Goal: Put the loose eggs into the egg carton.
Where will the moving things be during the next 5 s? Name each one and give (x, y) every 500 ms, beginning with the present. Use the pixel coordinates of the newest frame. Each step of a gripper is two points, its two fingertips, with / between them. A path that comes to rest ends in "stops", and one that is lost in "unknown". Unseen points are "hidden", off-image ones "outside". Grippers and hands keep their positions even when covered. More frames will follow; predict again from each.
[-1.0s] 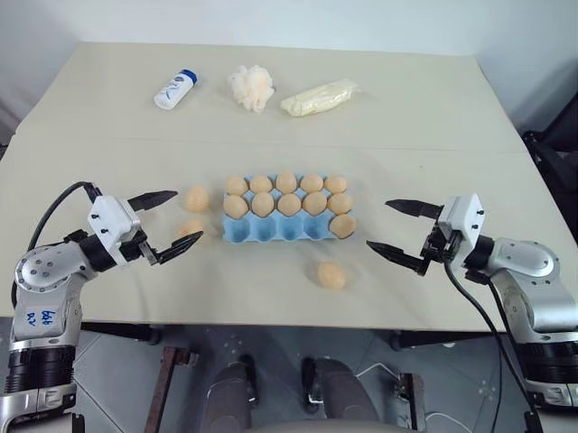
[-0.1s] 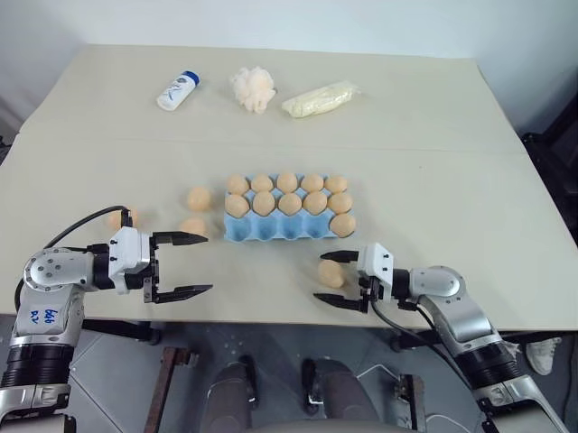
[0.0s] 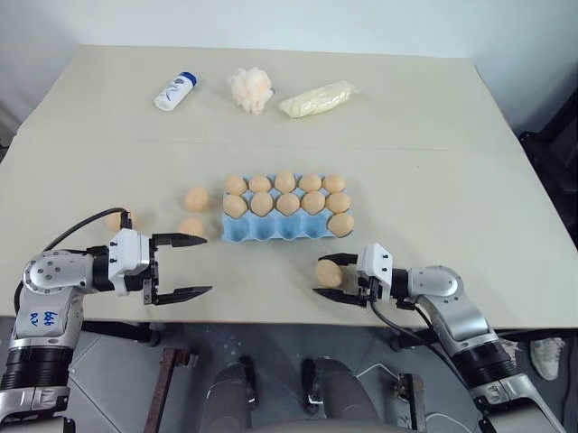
brown egg: (329, 273) (319, 222) (313, 222) (312, 225) (315, 226) (317, 226) (326, 226) (322, 225) (319, 225) (322, 225) (324, 226)
brown egg: (191, 229) (193, 230) (190, 231) (189, 231) (194, 228) (202, 227) (252, 216) (306, 219) (294, 223) stops
brown egg: (197, 199) (199, 199) (196, 200) (195, 200) (201, 198) (203, 198) (214, 195) (208, 197) (203, 198) (207, 197) (210, 197)
brown egg: (121, 220) (124, 218) (120, 220) (120, 220) (126, 217) (129, 216) (147, 211) (134, 213) (130, 215) (135, 213) hidden
left gripper: (208, 241)/(212, 287) (204, 243)/(213, 287) (184, 242)/(200, 282) (145, 232)/(176, 259) (168, 212)/(200, 229) (203, 209)/(223, 222) (257, 199)/(271, 216) (315, 204)/(325, 223) (279, 190)/(299, 226) (212, 192)/(242, 216) (164, 176)/(202, 189)
right gripper: (318, 259)/(312, 289) (320, 209)/(304, 234) (326, 194)/(313, 234) (343, 217)/(335, 261) (342, 215)/(332, 259) (342, 216)/(331, 259) (352, 220)/(338, 262) (387, 226)/(365, 263) (387, 225)/(364, 262) (371, 222)/(350, 260) (358, 219)/(339, 257)

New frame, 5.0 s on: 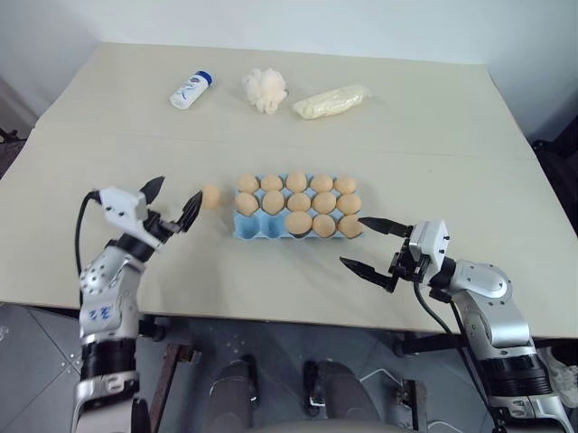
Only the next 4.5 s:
brown egg: (210, 197) (207, 196) (201, 198) (272, 217) (270, 222) stops
brown egg: hidden (133, 213) (133, 213) (133, 215) (131, 215) (130, 215) (130, 216) (130, 216) (139, 213) (231, 216)
left gripper: (164, 176)/(202, 189) (199, 178)/(230, 187) (201, 184)/(217, 189) (283, 203)/(293, 221) (232, 207)/(251, 233) (174, 214)/(204, 240) (143, 209)/(179, 222) (113, 204)/(153, 205) (137, 194)/(161, 196) (243, 195)/(259, 212)
right gripper: (358, 219)/(339, 257) (358, 217)/(337, 256) (359, 216)/(338, 253) (359, 212)/(338, 250) (358, 213)/(337, 252) (350, 213)/(330, 253) (343, 214)/(325, 254) (336, 215)/(320, 254) (340, 215)/(321, 253) (345, 215)/(326, 253)

